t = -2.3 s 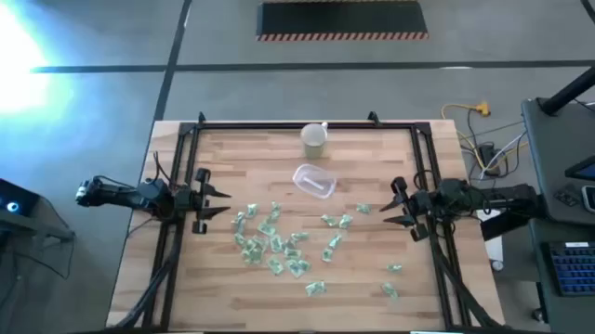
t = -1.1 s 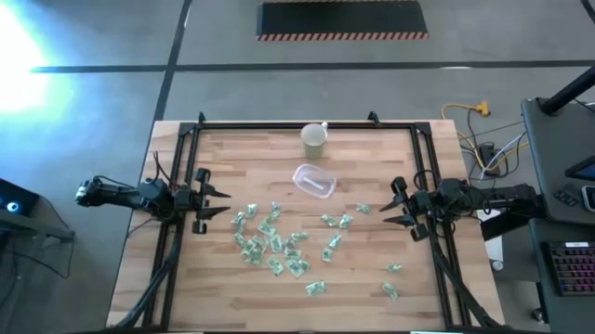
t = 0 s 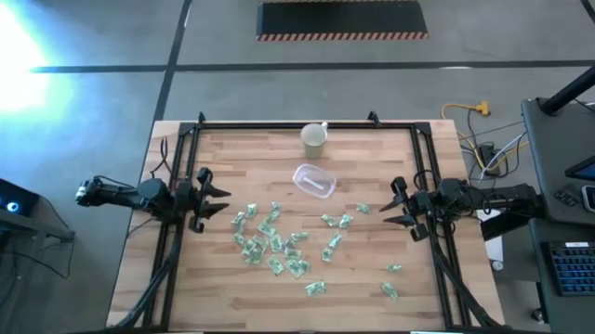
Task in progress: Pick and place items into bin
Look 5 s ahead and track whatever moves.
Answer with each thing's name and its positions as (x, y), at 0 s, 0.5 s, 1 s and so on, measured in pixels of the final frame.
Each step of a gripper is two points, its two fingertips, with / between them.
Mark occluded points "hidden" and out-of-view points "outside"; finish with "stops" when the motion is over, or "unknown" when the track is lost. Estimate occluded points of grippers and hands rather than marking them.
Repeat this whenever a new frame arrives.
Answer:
robot's left gripper: (233, 197)/(232, 205) (236, 200)/(235, 208) (235, 193)/(235, 201) (233, 184)/(234, 192) (218, 171)/(221, 180) (232, 164)/(235, 173) (266, 188)/(267, 197) (262, 184)/(263, 193) stops
robot's right gripper: (383, 220)/(379, 212) (383, 219)/(379, 211) (381, 213)/(378, 206) (391, 206)/(389, 197) (407, 194)/(407, 184) (385, 186)/(386, 177) (362, 192)/(363, 184) (366, 201)/(367, 194) (362, 213)/(363, 206) stops

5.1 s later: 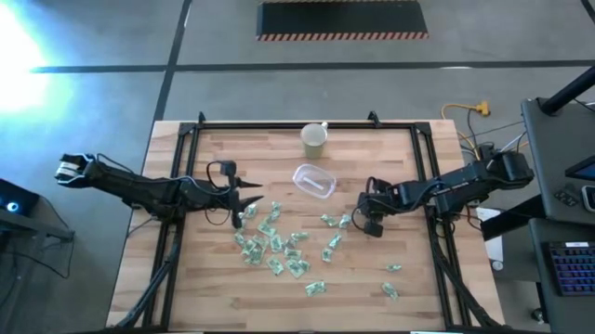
robot's left gripper: (261, 185)/(263, 193) (262, 184)/(263, 193) (262, 184)/(263, 193) (262, 184)/(263, 193) (266, 193)/(266, 200) (269, 207)/(269, 214) (269, 213)/(270, 220) (270, 214)/(271, 221) (271, 213)/(271, 214) (291, 189)/(291, 189) (303, 170)/(303, 171)
robot's right gripper: (365, 210)/(365, 209) (345, 192)/(345, 192) (328, 177)/(328, 177) (320, 180)/(320, 175) (327, 189)/(327, 181) (342, 195)/(342, 187) stops

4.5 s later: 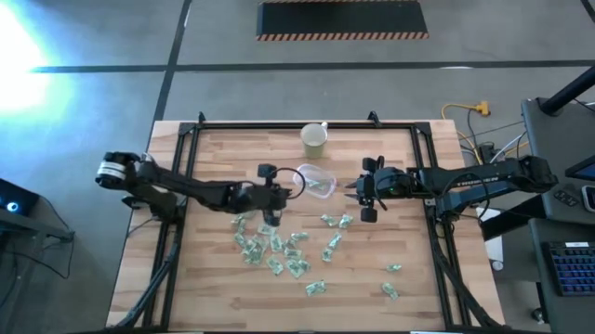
green wrapped candy: (345, 221) (345, 221) (345, 221) (345, 221) (345, 221) (345, 221) (346, 221) (343, 218) (331, 199) (327, 182) (325, 178)
robot's left gripper: (292, 187)/(292, 187) (304, 170)/(304, 170) (316, 172)/(316, 173) (309, 170)/(309, 180) (291, 180)/(290, 192) (270, 185)/(271, 196) (265, 185)/(266, 196) stops
robot's right gripper: (345, 194)/(346, 189) (345, 194)/(346, 189) (346, 194)/(346, 190) (351, 200)/(351, 197) (348, 217)/(347, 214) (341, 226)/(340, 218) (346, 226)/(345, 220) (341, 221)/(341, 221) (322, 197)/(322, 197) (326, 178)/(326, 178) (323, 175)/(323, 174)

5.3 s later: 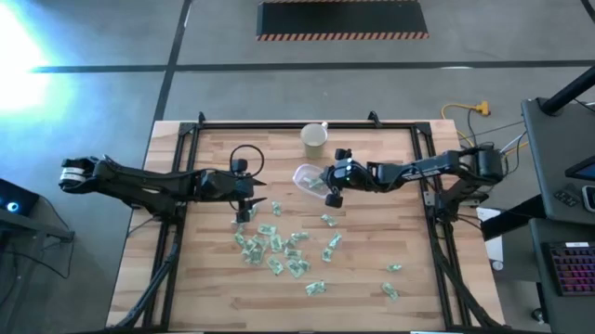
green wrapped candy: (276, 208) (276, 208) (276, 208) hidden hidden hidden hidden hidden (312, 186) stops
robot's left gripper: (265, 184)/(266, 196) (265, 186)/(266, 197) (277, 201)/(275, 212) (280, 203)/(279, 213) (278, 205)/(278, 210) (283, 202)/(283, 203) (304, 181)/(304, 181) (312, 172)/(313, 172) (314, 170)/(315, 176) (293, 177)/(293, 187) (271, 189)/(271, 199)
robot's right gripper: (320, 177)/(320, 177) (318, 179)/(319, 173) (325, 182)/(326, 175) (327, 183)/(328, 176) (327, 183)/(328, 176) (327, 183)/(328, 176) (332, 181)/(333, 176) (344, 181)/(345, 175) (345, 182)/(346, 177) (342, 201)/(342, 196) (337, 217)/(336, 212)

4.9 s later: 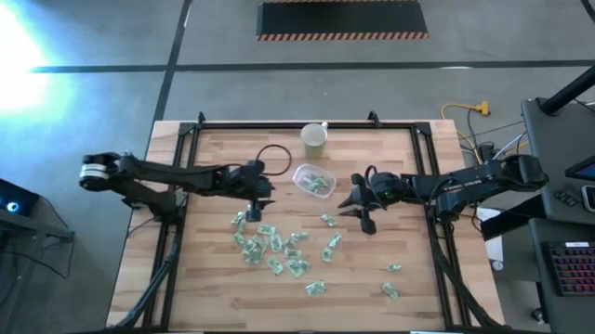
green wrapped candy: (328, 220) (328, 220) (329, 219) (332, 216) (335, 211) (329, 193) (322, 178) (320, 180) stops
robot's left gripper: (274, 189)/(274, 199) (266, 186)/(266, 196) (266, 184)/(266, 195) (266, 185)/(266, 195) (266, 184)/(267, 195) (266, 184)/(267, 195) (267, 184)/(267, 195) (265, 186)/(265, 196) (255, 199)/(255, 208) (254, 203)/(254, 212) (254, 206)/(254, 209)
robot's right gripper: (339, 215)/(338, 209) (329, 224)/(328, 216) (330, 225)/(330, 216) (331, 220)/(331, 217) (332, 214)/(332, 214) (325, 181)/(325, 181) (321, 176)/(321, 175) (320, 175)/(322, 169) (327, 178)/(328, 172) stops

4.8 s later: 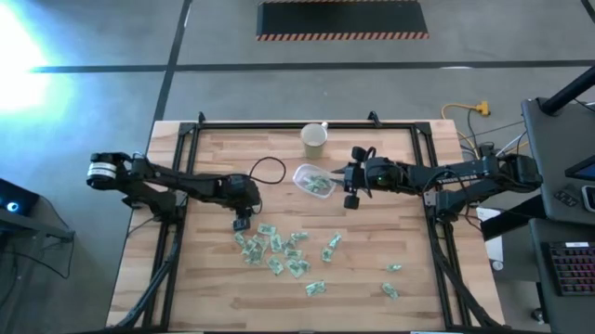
robot's left gripper: (254, 204)/(254, 211) (260, 204)/(260, 205) (290, 181)/(290, 181) (302, 176)/(302, 177) (314, 176)/(314, 176) (313, 172)/(313, 174) (311, 171)/(312, 177) (306, 175)/(307, 182) stops
robot's right gripper: (331, 179)/(331, 174) (331, 179)/(332, 175) (332, 180)/(333, 176) (336, 179)/(336, 176) (337, 180)/(337, 176) (337, 180)/(338, 177) (338, 190)/(338, 187) (336, 223)/(335, 218) (335, 239)/(333, 232) (337, 242)/(334, 234) (335, 236)/(334, 234)

